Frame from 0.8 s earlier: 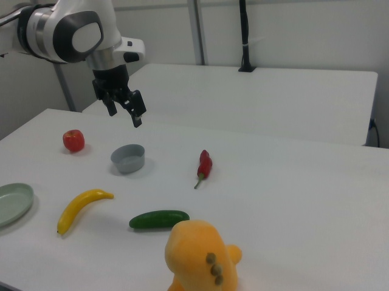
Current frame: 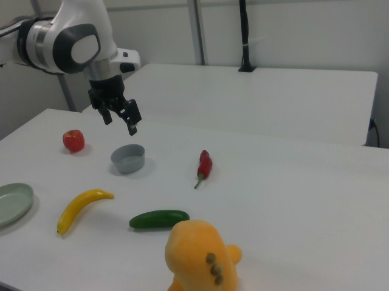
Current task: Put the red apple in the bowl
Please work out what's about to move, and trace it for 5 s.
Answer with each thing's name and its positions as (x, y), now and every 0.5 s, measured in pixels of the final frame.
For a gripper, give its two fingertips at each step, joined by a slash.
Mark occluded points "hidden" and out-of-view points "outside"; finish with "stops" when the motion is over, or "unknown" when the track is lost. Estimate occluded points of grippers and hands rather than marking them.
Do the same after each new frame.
red apple: (74, 141) (74, 141) (74, 141) (74, 141) (74, 141) (74, 141) (74, 141) (74, 139) (75, 138) (81, 127) (95, 108)
gripper: (133, 134)/(110, 124) (95, 132)/(80, 119) (70, 141)/(61, 128) (75, 134)/(66, 121) (79, 139)/(68, 126) (75, 137)/(63, 125) (78, 139)/(65, 128) (80, 141)/(68, 133) (79, 141)/(69, 133) (80, 122)/(69, 114) (100, 106)/(90, 97)

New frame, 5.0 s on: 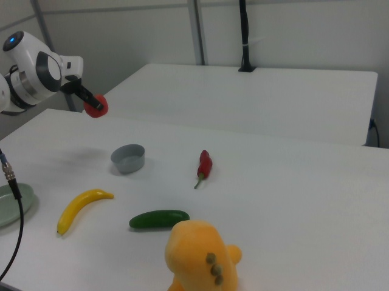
red apple: (96, 106) (107, 123) (118, 139) (123, 146) (124, 147) (125, 150) (126, 152) stops
gripper: (101, 107)/(90, 98) (112, 123)/(102, 114) (127, 142)/(117, 134) (128, 148)/(118, 139) (130, 147)/(119, 138) (131, 148)/(116, 137) (133, 145)/(116, 137) (108, 128)/(88, 124) (97, 137)/(77, 130) (108, 145)/(88, 138) (110, 148)/(89, 141)

